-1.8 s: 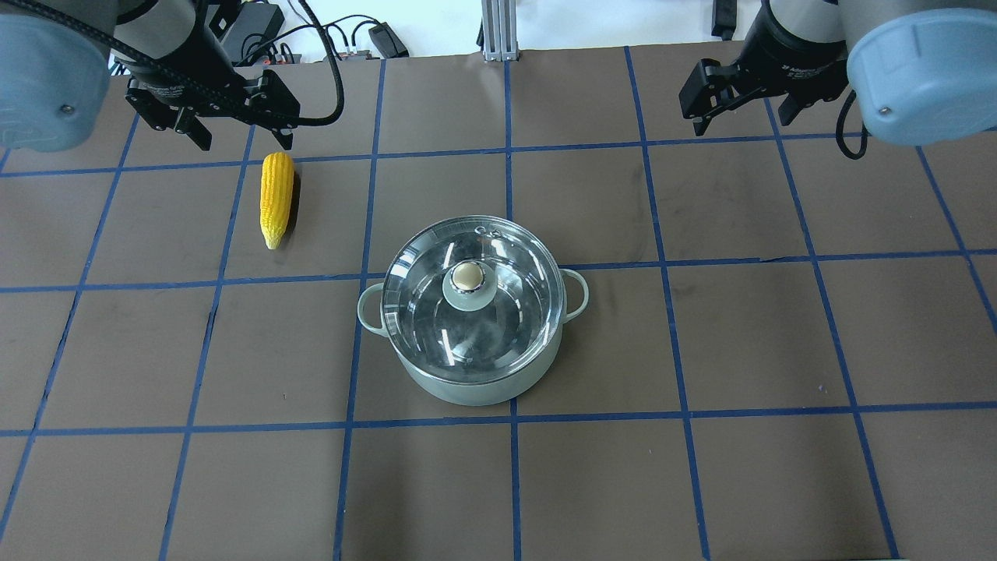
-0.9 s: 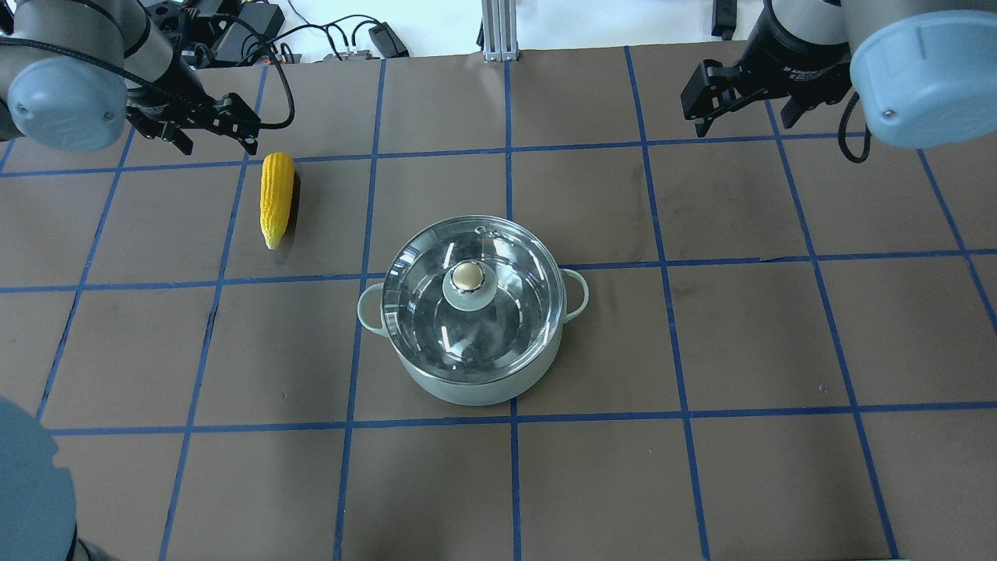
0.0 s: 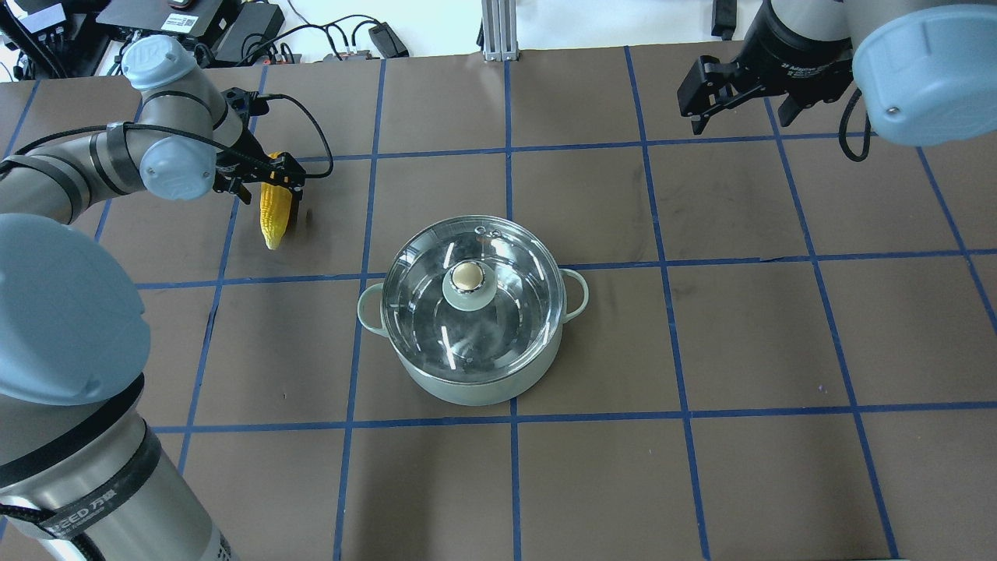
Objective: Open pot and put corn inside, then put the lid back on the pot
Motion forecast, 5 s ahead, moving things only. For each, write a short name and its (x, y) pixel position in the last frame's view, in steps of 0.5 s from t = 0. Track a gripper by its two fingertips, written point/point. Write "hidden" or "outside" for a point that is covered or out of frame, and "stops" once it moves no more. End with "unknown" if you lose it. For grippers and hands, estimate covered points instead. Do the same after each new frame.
yellow corn cob: (276, 198) (270, 194) (243, 176) (192, 150) (183, 147) (182, 146) (201, 145) (273, 152) (384, 211) (442, 276) (458, 297)
glass pot lid with knob: (472, 296) (472, 296) (472, 296) (472, 296) (472, 296) (472, 296) (481, 271) (529, 228) (634, 181) (702, 169) (712, 170)
robot's left gripper: (253, 199)/(300, 195) (267, 200)/(291, 197) (244, 179)/(268, 177) (191, 154)/(213, 153) (180, 151)/(204, 150) (183, 150)/(206, 150) (186, 149)/(209, 148) (264, 150)/(288, 148) (392, 208)/(415, 205) (439, 274)/(462, 270) (455, 298)/(477, 295)
robot's right gripper: (699, 128)/(780, 120) (632, 142)/(713, 140) (503, 191)/(578, 197) (431, 248)/(502, 255) (430, 279)/(497, 284) (439, 287)/(494, 290) (451, 269)/(488, 269) (503, 210)/(542, 209) (620, 161)/(660, 157) (701, 152)/(739, 147) (706, 157)/(743, 152)

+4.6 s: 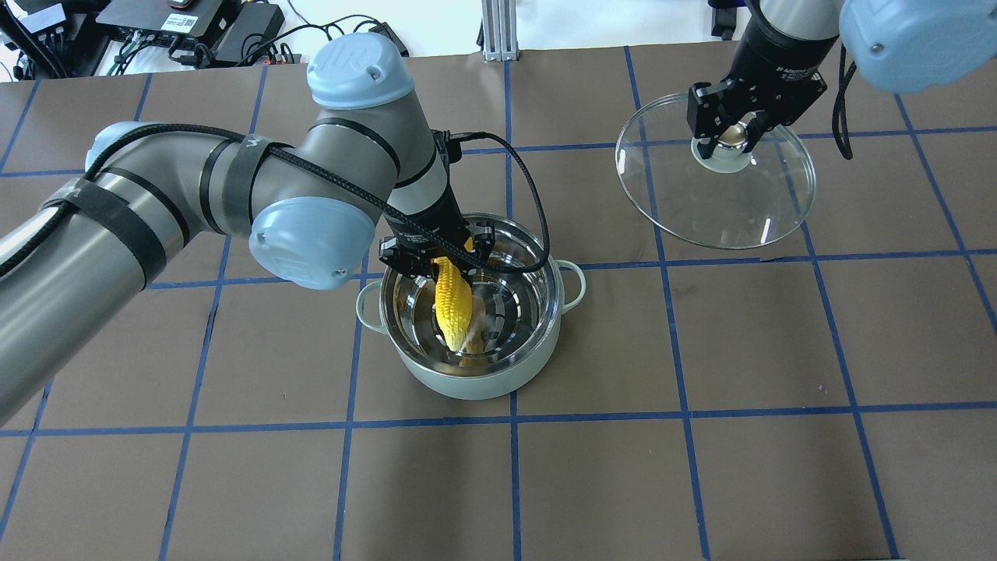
glass pot lid with knob: (715, 168) (711, 171) (704, 174) (687, 178) (662, 184) (571, 220) (493, 261) (464, 285) (462, 296) stops
robot's left gripper: (445, 285)/(468, 281) (456, 299)/(478, 296) (447, 299)/(488, 294) (428, 284)/(493, 276) (356, 207)/(424, 204) (281, 148)/(353, 150) (229, 135)/(304, 135) (216, 135)/(295, 134) (217, 146)/(296, 145) stops
robot's right gripper: (705, 154)/(743, 148) (705, 157)/(743, 152) (699, 158)/(736, 154) (696, 158)/(734, 154) (652, 165)/(691, 164) (560, 195)/(600, 195) (469, 241)/(507, 240) (440, 266)/(477, 263) (442, 280)/(478, 277) (446, 285)/(483, 281) (450, 282)/(486, 279)

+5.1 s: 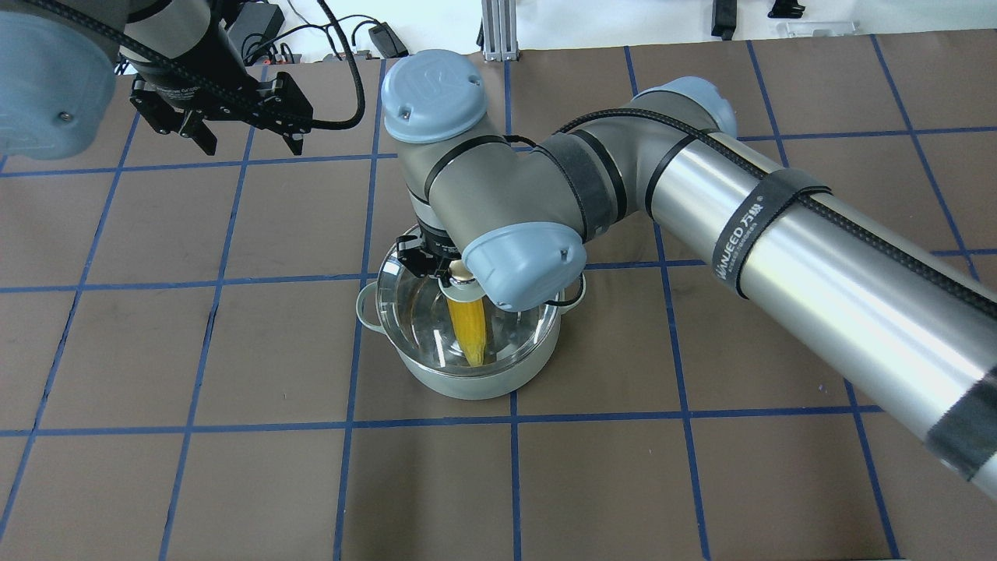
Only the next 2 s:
robot's right gripper: (449, 283)/(485, 279) (448, 284)/(484, 280) (442, 283)/(495, 277) (458, 241)/(528, 234) (623, 164)/(703, 151)

